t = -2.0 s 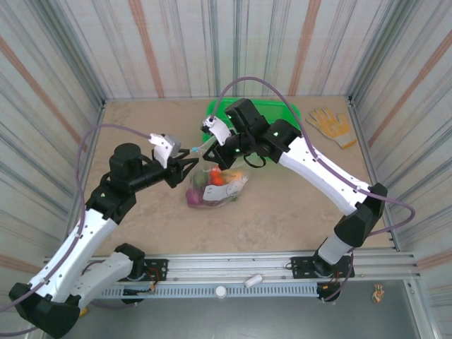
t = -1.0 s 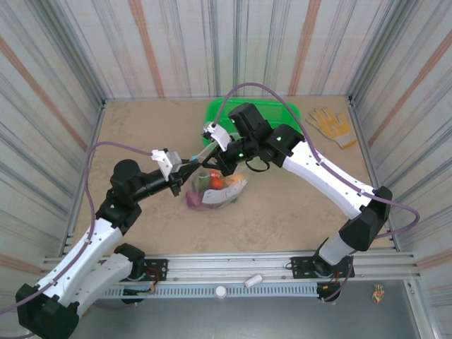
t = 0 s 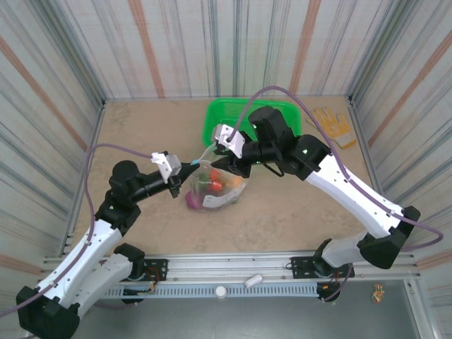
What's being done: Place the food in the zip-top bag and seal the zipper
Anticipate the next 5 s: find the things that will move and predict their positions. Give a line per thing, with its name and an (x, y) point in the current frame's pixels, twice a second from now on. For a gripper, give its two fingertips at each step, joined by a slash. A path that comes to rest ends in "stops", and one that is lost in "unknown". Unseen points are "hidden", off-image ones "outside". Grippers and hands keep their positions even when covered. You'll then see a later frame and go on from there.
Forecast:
blue zipper slider: (195, 162) (194, 165) (193, 165) (193, 165) (192, 165) (192, 164) (192, 163) (196, 161) hidden hidden (254, 149)
robot's left gripper: (198, 165)/(199, 165) (199, 167)/(199, 167) (199, 167)/(199, 168) (199, 167)/(199, 168) (199, 168)/(199, 168) (197, 166)/(197, 166) (196, 166)/(196, 166) (193, 164)/(193, 164) (186, 161)/(186, 161) (177, 158)/(177, 158) (174, 156)/(174, 156)
robot's right gripper: (213, 165)/(216, 154) (198, 166)/(197, 155) (196, 168)/(195, 162) (196, 166)/(195, 161) (196, 167)/(195, 161) (195, 165)/(195, 163) (196, 164)/(196, 163) (202, 160)/(202, 159) (211, 158)/(211, 156) (230, 153)/(231, 151) (251, 151)/(252, 150)

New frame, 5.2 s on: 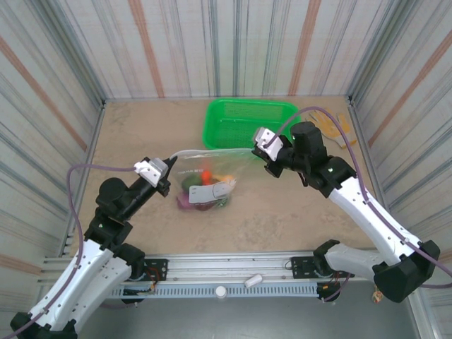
clear zip-top bag of toy food: (210, 177) (210, 175) (208, 174) (206, 174) (195, 161) (207, 167) (232, 187) (243, 195) stops
blue zipper slider: (254, 149) (255, 148) (254, 154) (253, 162) (235, 162) (241, 188) (267, 219) (279, 230) stops
robot's left gripper: (175, 156)/(175, 156) (174, 156)/(174, 156) (180, 158)/(180, 158) (180, 158)/(180, 158) (131, 142)/(154, 146) (106, 148)/(135, 145) (121, 145)/(151, 146) (137, 136)/(167, 136) (136, 142)/(163, 145) (132, 163)/(156, 163) (141, 156)/(164, 157)
robot's right gripper: (255, 151)/(255, 150) (257, 151)/(258, 148) (235, 145)/(242, 129) (217, 158)/(218, 154) (194, 133)/(194, 133) (228, 150)/(228, 150) (278, 190)/(280, 192) (283, 152)/(307, 159) (278, 144)/(305, 140) (305, 157)/(329, 160) (299, 156)/(322, 157)

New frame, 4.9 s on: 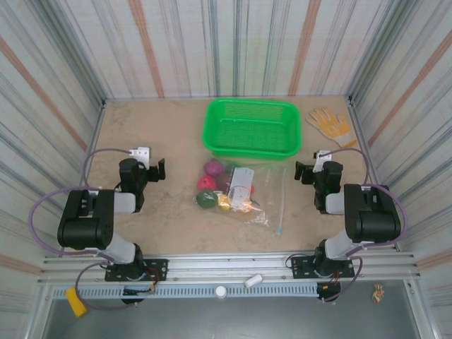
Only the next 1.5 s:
robot's right gripper: (297, 162)/(320, 163) (301, 153)/(324, 155) stops

